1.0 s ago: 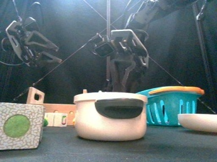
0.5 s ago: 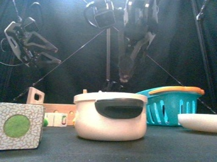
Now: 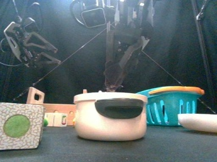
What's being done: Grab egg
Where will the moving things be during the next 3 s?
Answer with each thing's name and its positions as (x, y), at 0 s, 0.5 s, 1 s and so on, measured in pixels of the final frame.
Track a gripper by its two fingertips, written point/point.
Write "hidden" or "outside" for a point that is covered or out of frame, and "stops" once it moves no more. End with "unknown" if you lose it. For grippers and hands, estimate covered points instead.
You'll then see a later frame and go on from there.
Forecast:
right gripper: (110, 90)/(112, 91) (110, 98)/(112, 99) (107, 108)/(112, 110) (108, 116)/(112, 116) (109, 125)/(114, 122) (110, 129)/(115, 125) (112, 130)/(115, 126)

